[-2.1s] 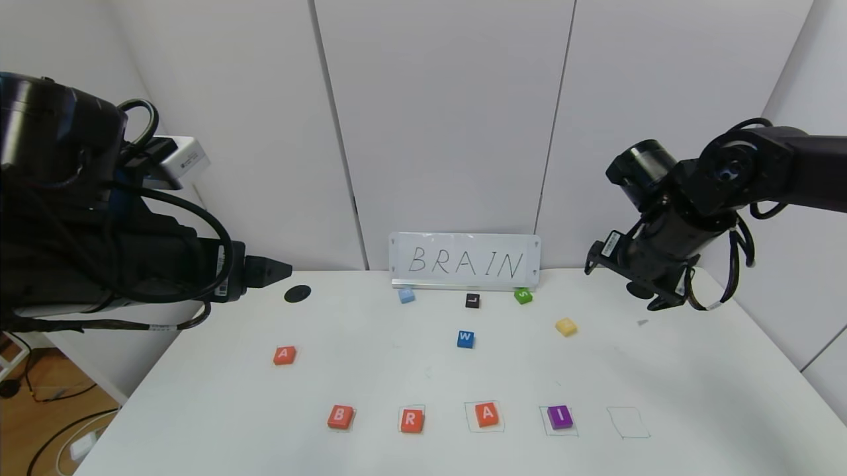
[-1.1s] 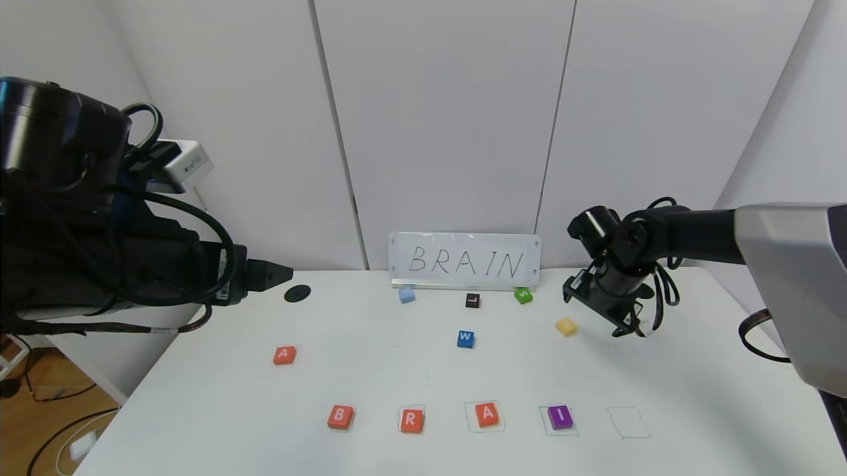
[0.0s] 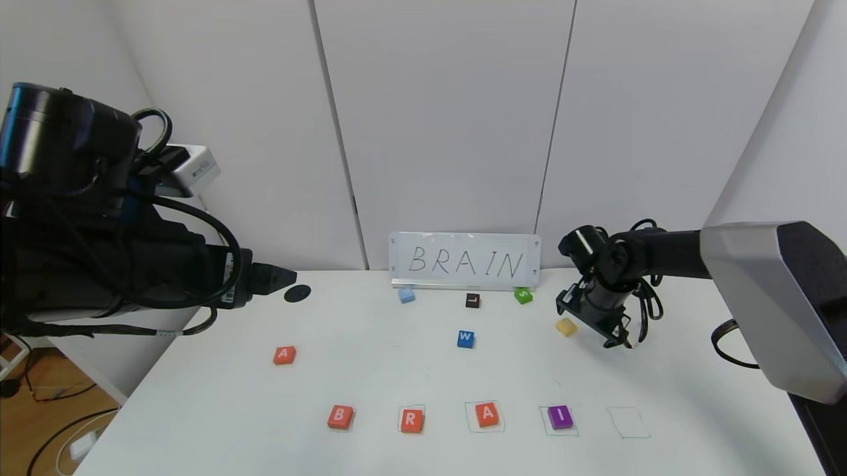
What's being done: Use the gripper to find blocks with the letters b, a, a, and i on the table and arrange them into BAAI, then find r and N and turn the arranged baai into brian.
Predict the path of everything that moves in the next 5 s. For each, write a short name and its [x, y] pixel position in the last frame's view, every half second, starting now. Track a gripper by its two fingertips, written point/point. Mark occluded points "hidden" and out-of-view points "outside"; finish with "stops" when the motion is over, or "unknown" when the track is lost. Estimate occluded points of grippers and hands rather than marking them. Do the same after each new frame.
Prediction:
yellow letter block: [566, 327] [566, 327] [566, 327] [566, 327] [566, 327] [566, 327] [566, 327] [566, 327] [570, 329] [575, 334] [579, 338]
robot's right gripper: [562, 317]/[606, 349] [561, 321]/[606, 352] [560, 318]/[604, 349] [563, 320]/[607, 351] [563, 322]/[607, 352] [563, 323]/[607, 353] [561, 323]/[605, 355] [564, 323]/[607, 356] [563, 323]/[606, 357] [574, 333]/[592, 347] [577, 335]/[590, 345]

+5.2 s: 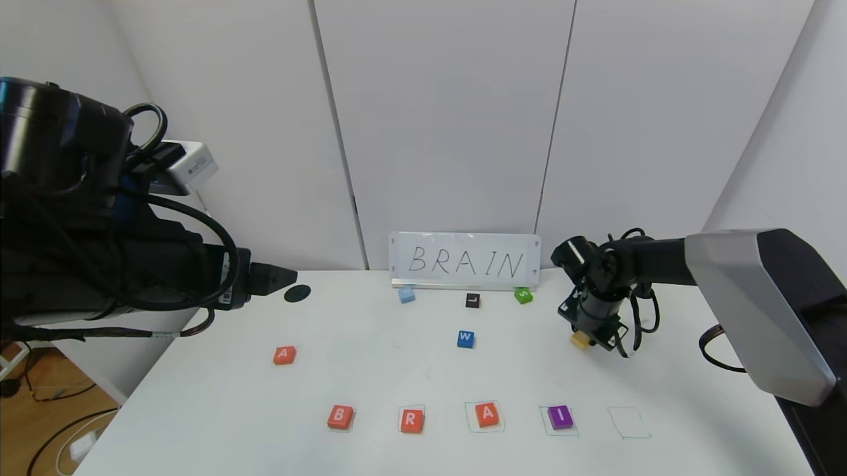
yellow letter block: [581, 340] [604, 338] [623, 346] [633, 364] [641, 383] hidden hidden [638, 426] [634, 427] [629, 423] [628, 422]
robot's left gripper: [205, 268]/[290, 277] [205, 268]/[290, 277] [207, 269]/[292, 279] [213, 273]/[297, 284] [213, 274]/[298, 285] [213, 275]/[297, 288] [216, 278]/[299, 291] stops
robot's right gripper: [580, 336]/[593, 346] [601, 335]/[618, 342] [619, 348]/[639, 353] [628, 367]/[648, 370] [632, 392]/[652, 394] [636, 417]/[655, 416] [636, 427]/[654, 425] [636, 433]/[653, 431] [629, 428]/[646, 427] [623, 426]/[640, 425] [622, 426]/[639, 425]

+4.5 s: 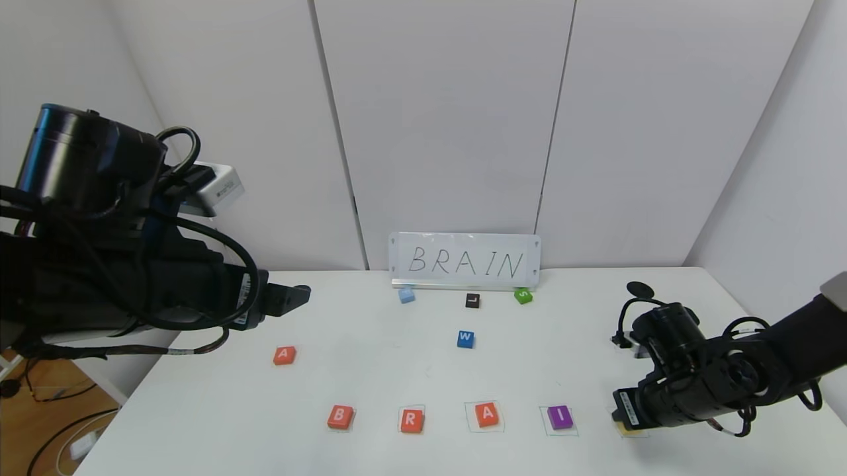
robot's left gripper: [220, 281]/[303, 296] [221, 282]/[303, 296] [222, 283]/[304, 297] [223, 283]/[304, 298] [220, 278]/[302, 291] [194, 248]/[277, 255] [134, 245]/[223, 249] [39, 250]/[148, 253] outside outside outside
robot's right gripper: [623, 425]/[640, 424] [622, 426]/[639, 425] [617, 428]/[646, 426] [609, 423]/[655, 421] [609, 410]/[663, 408] [626, 370]/[683, 368] [673, 312]/[740, 311] [780, 258]/outside outside outside outside

